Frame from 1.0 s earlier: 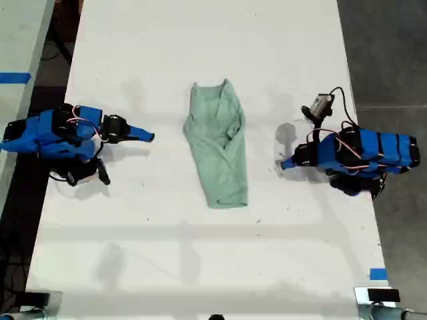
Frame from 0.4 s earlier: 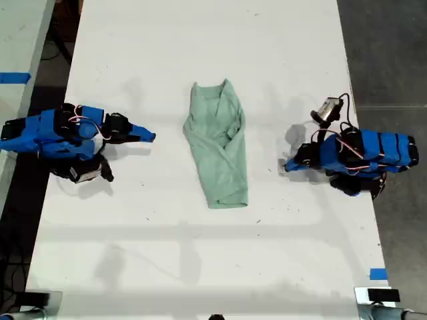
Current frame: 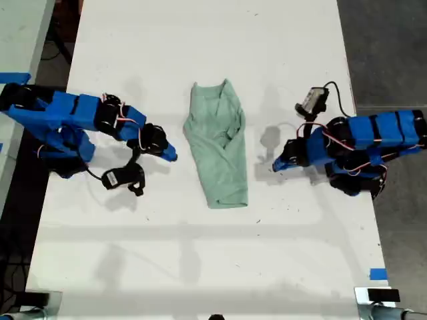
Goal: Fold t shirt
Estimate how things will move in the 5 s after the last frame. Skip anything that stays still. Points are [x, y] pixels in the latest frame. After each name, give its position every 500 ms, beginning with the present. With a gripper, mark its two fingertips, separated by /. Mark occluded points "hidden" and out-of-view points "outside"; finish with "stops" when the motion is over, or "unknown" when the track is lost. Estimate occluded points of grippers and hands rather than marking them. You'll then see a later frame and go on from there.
mint green t-shirt: [219, 142] [219, 142] [220, 151] [221, 162] [222, 165] [224, 164] [224, 163] [223, 158] [222, 149] [222, 140] [222, 140]
robot's left gripper: [178, 159]/[178, 159] [207, 188]/[215, 190] [208, 196]/[208, 196] [199, 214]/[201, 215] [201, 211]/[209, 212] [212, 218]/[220, 219] [220, 213]/[223, 213] [207, 204]/[207, 204] [212, 115]/[218, 112] [184, 93]/[185, 93] [145, 167]/[146, 167]
robot's right gripper: [274, 165]/[274, 165] [249, 180]/[265, 181] [237, 188]/[239, 188] [229, 205]/[231, 205] [233, 203]/[234, 203] [242, 205]/[244, 205] [241, 206]/[242, 206] [230, 203]/[232, 203] [237, 119]/[252, 122] [275, 117]/[280, 119] [275, 183]/[275, 183]

